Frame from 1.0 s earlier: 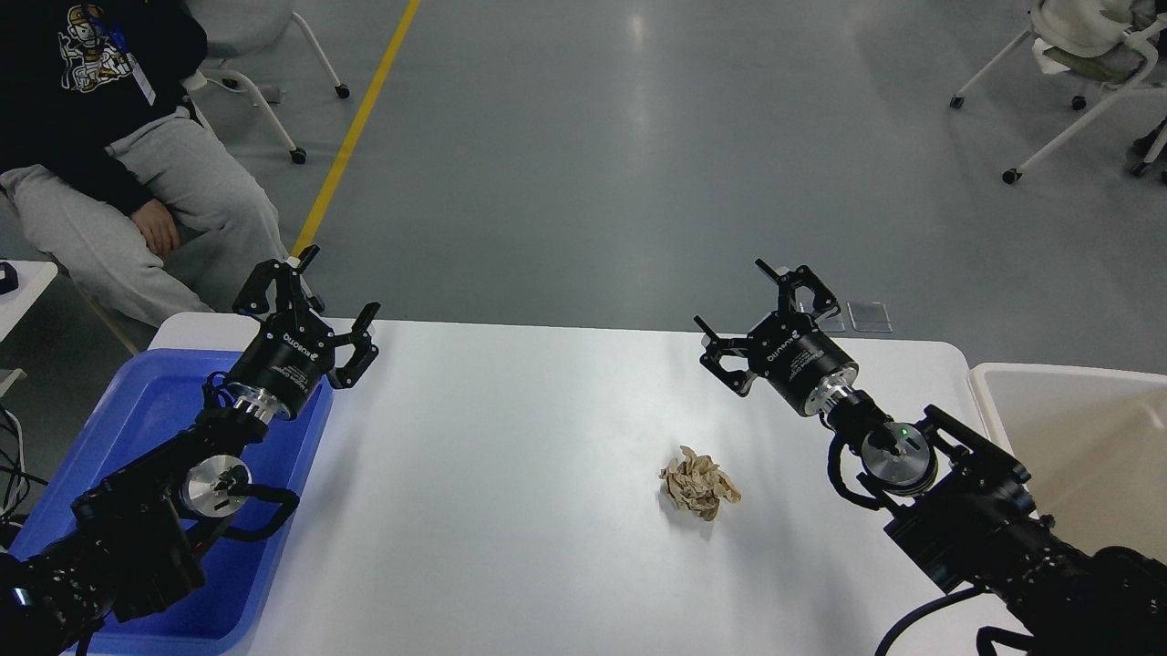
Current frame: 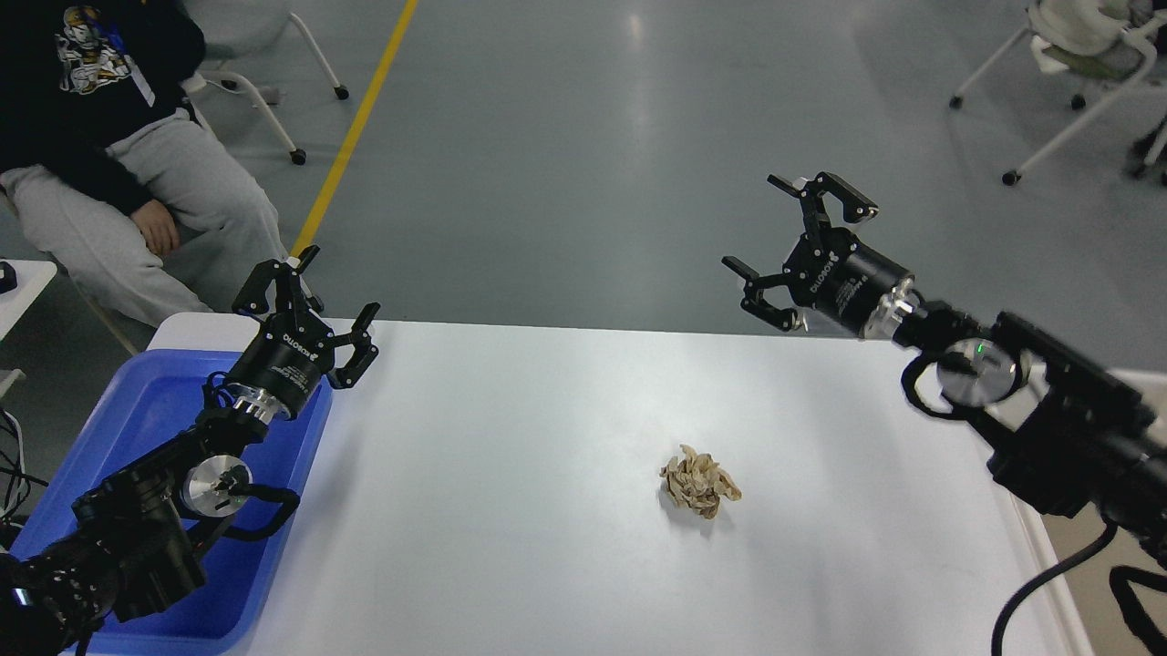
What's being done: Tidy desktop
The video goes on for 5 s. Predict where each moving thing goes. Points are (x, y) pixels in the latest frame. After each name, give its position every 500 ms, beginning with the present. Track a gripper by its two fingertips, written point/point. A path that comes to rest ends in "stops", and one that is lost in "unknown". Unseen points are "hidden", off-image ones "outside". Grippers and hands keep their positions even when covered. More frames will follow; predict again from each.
crumpled brown paper ball: (698, 483) (698, 483) (698, 483) (698, 483) (691, 489) (682, 494) (680, 494) (686, 460) (768, 308) (957, 252) (1116, 337)
robot's right gripper: (779, 182)/(733, 253) (713, 88)/(712, 176) (666, 274)/(724, 296) (686, 407)/(746, 395) (654, 475)/(711, 454) (642, 495)/(698, 474) (662, 485)/(662, 485) (675, 445)/(675, 445) (756, 282)/(756, 282) (955, 235)/(955, 235) (1141, 330)/(1141, 330)

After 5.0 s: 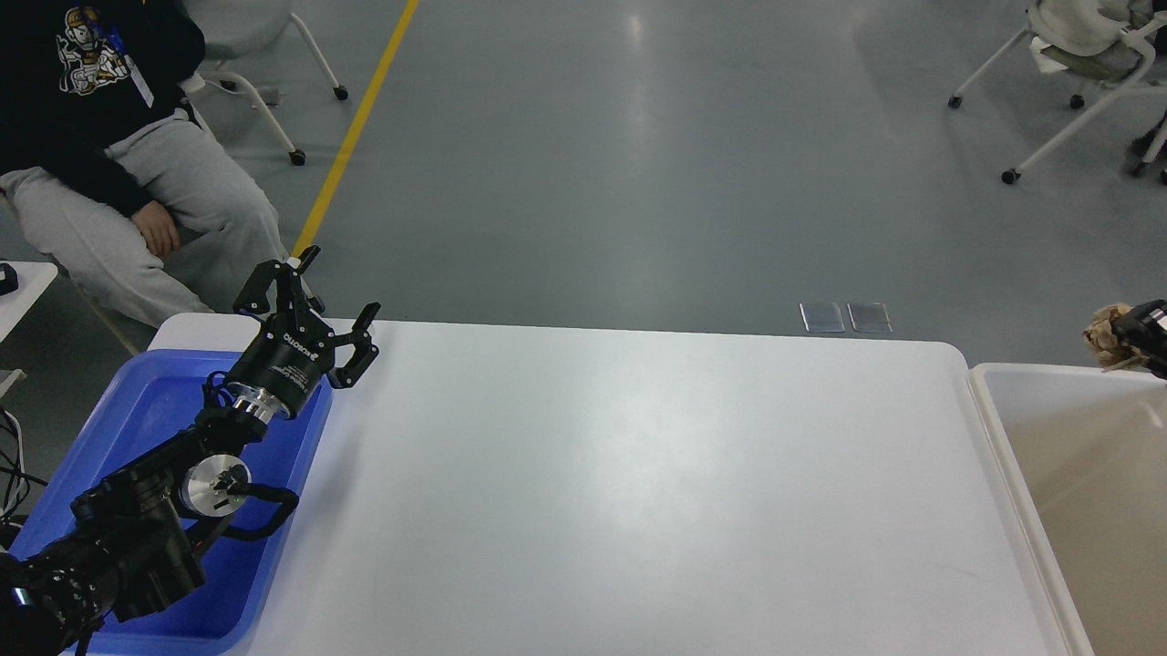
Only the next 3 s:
crumpled brown paper ball: (1116, 337) (1156, 413) (1136, 459) (1143, 502) hidden hidden hidden
robot's right gripper: (1141, 329)/(1141, 329) outside (1151, 464)/(1151, 464) outside/(1133, 539) outside/(1127, 553) (1126, 308)/(1060, 363) (905, 111)/(836, 175)

